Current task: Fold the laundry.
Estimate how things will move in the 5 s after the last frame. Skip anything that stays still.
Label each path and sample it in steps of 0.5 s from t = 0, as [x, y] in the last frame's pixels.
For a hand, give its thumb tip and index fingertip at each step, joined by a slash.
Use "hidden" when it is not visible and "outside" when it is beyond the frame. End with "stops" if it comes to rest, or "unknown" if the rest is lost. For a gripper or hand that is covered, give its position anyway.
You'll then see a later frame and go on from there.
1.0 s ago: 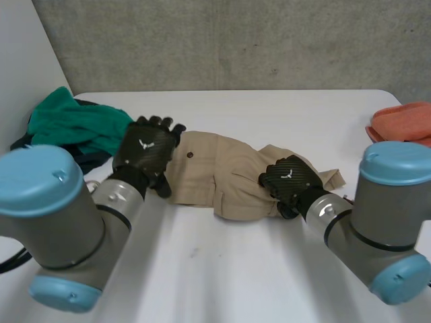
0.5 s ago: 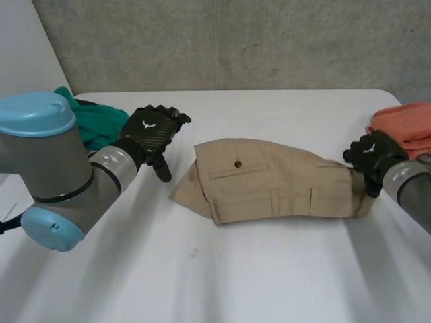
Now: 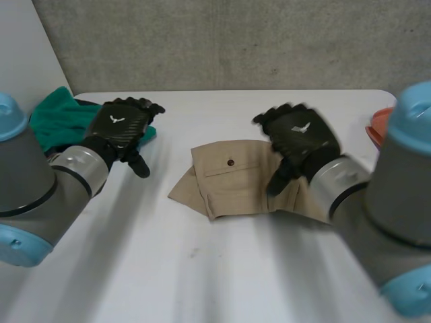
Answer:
khaki shorts: [269, 183] [272, 184] [272, 185] [254, 191] [225, 161] [210, 149] [235, 189] [234, 200] [234, 200] [234, 199] [253, 217]
left robot hand: [145, 175]/[163, 111] [132, 178]/[147, 113] [146, 184]/[155, 127] [183, 199]/[183, 166] outside outside [170, 98]/[180, 41] [156, 166]/[172, 104] [160, 303]/[182, 252] [162, 280]/[183, 241] [151, 322]/[174, 281]
right robot hand: [271, 192]/[255, 121] [218, 224]/[202, 169] [229, 162]/[215, 132] [254, 123]/[239, 102] outside outside [312, 109]/[305, 56] [325, 154]/[299, 102] [326, 233]/[302, 207] [321, 219]/[306, 203] [348, 251]/[327, 232]

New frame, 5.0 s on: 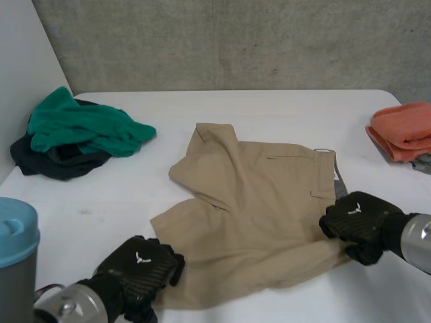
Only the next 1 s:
khaki shorts: [253, 217] [255, 227] [257, 237]
left robot hand: [151, 322]/[174, 281] [150, 322]/[172, 296] [150, 322]/[170, 312]
right robot hand: [348, 251]/[327, 232] [356, 267]/[332, 249] [364, 284]/[338, 265]

